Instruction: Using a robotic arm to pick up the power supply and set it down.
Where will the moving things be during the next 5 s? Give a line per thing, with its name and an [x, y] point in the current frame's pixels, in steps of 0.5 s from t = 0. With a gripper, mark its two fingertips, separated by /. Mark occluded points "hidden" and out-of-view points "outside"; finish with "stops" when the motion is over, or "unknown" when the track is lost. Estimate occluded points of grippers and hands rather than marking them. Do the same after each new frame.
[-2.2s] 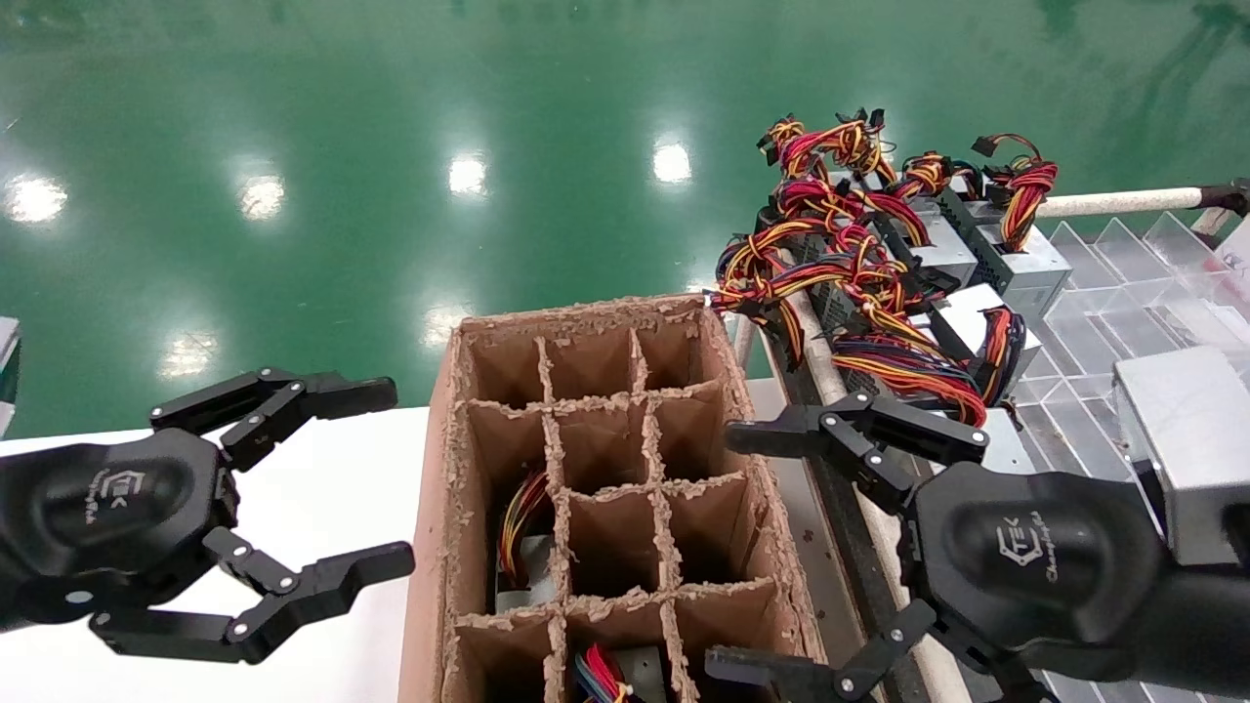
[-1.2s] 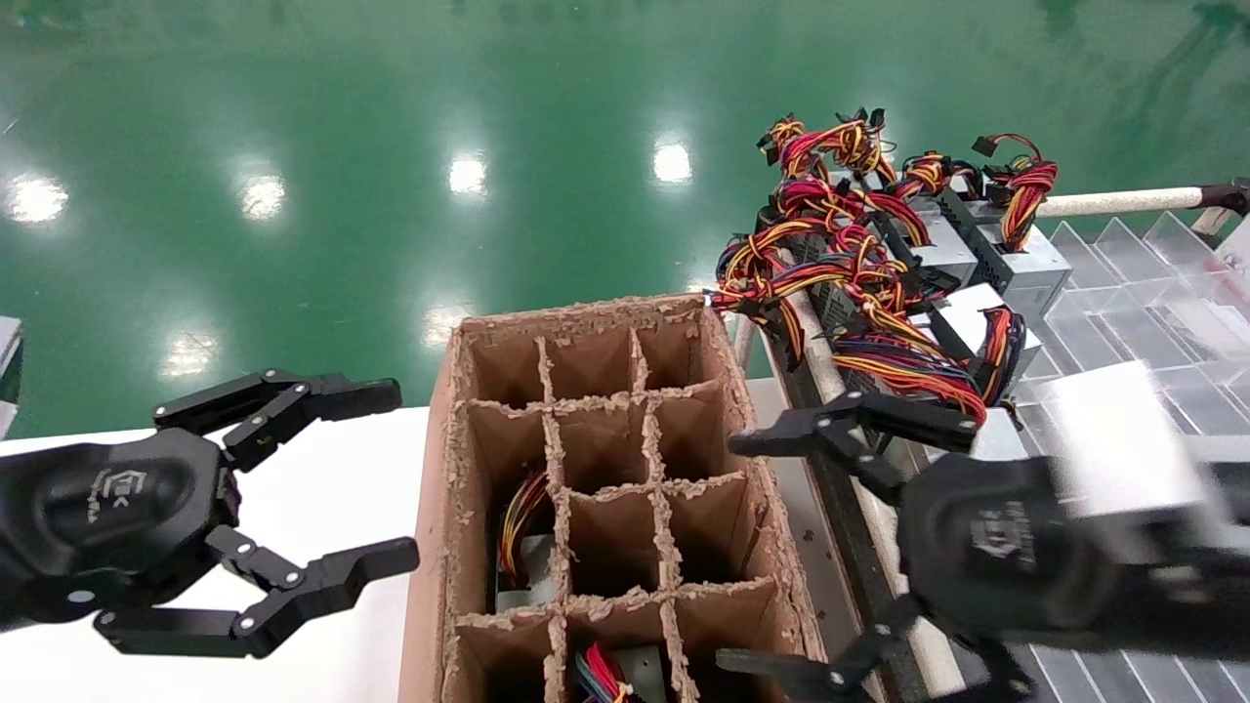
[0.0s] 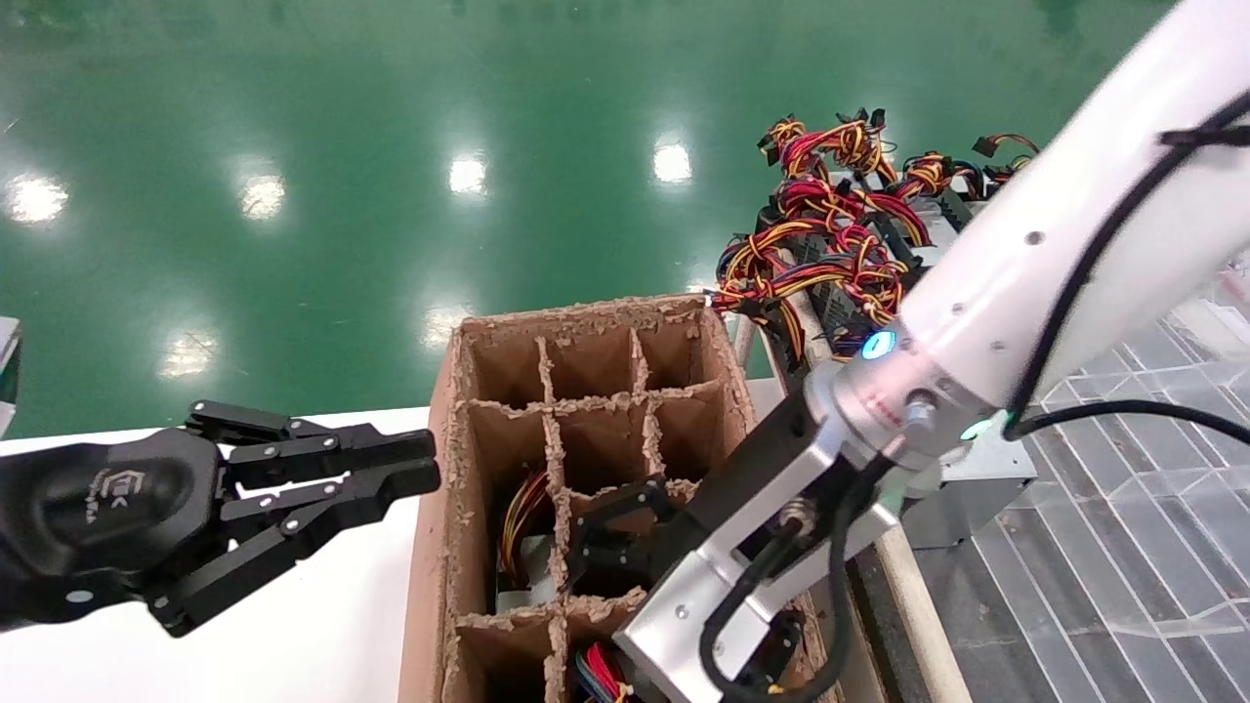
robot's right gripper: [676, 696]/[589, 603] [650, 697]/[570, 631] [637, 687]/[595, 657] outside/[634, 695] [647, 701]/[638, 697] outside/[609, 695] outside/[568, 691] outside outside outside [594, 665]/[585, 659]

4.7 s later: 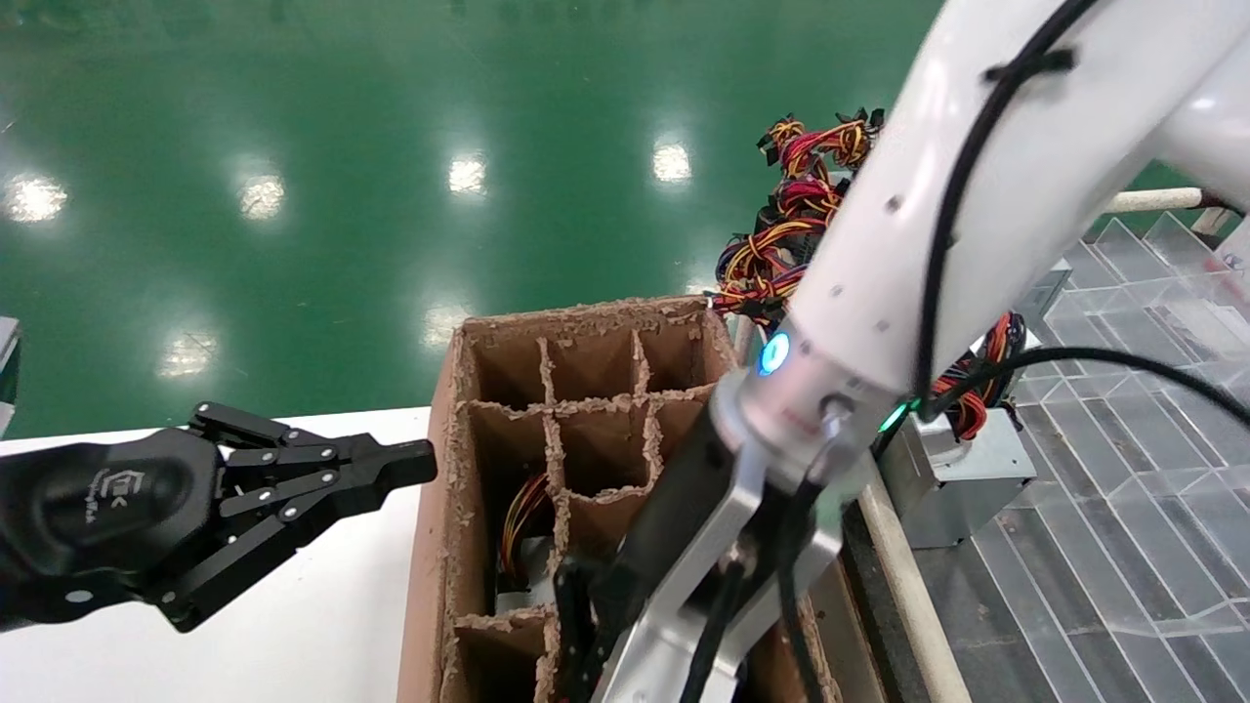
grey power supply with coloured cables: hidden [600, 683] [586, 641] [588, 527] [611, 346] [814, 391] [949, 348] [1073, 432] [1103, 489] [1109, 539] [1105, 589]
robot's right gripper: outside/[596, 701] [579, 633]/[571, 626] [558, 513]/[551, 503] [581, 324]/[575, 312] [695, 151]/[691, 135] [945, 77]/[943, 58] [1230, 88]/[1233, 69] outside outside outside outside

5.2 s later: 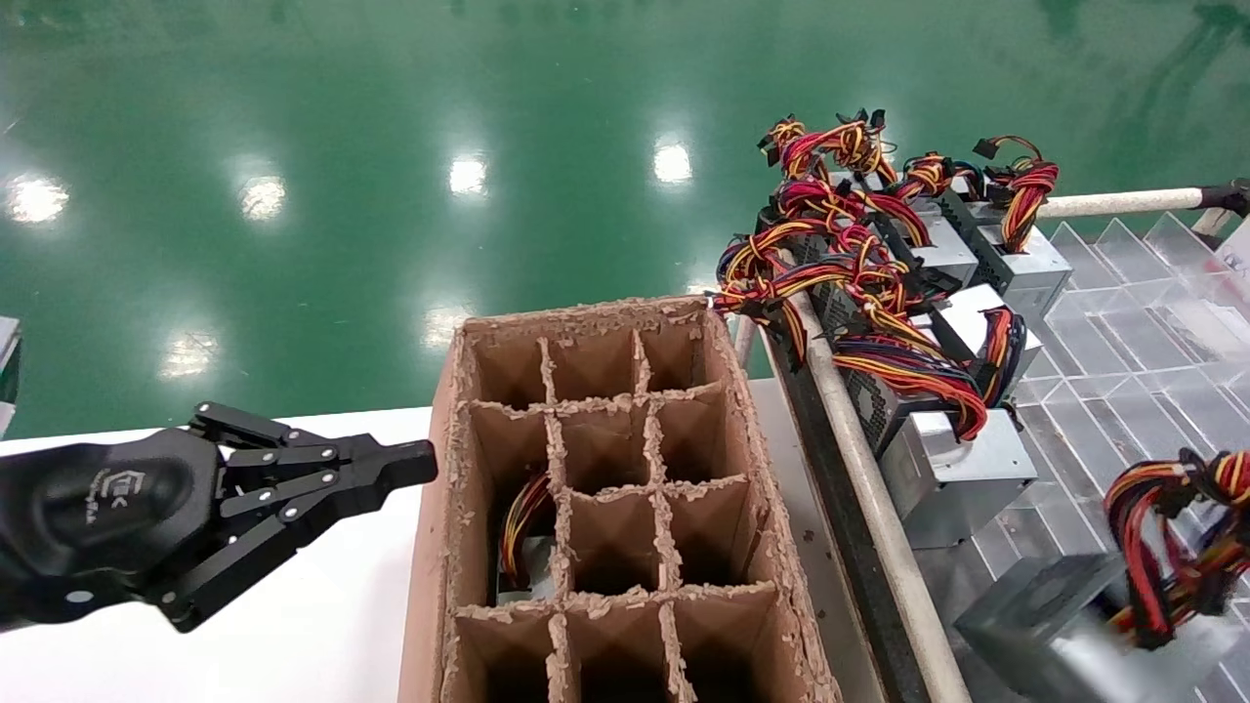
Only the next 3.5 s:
grey power supply with coloured cables: [1103, 609] [1061, 534] [1023, 474] [1000, 473] [998, 504] [998, 514] [998, 523] [998, 533]
robot's right gripper: outside outside [1146, 275]/[1150, 266] [1100, 291]/[1103, 283] [1065, 332]/[1068, 325] [1053, 322]/[1057, 311] [990, 294]/[1003, 253] [895, 378]/[913, 283]

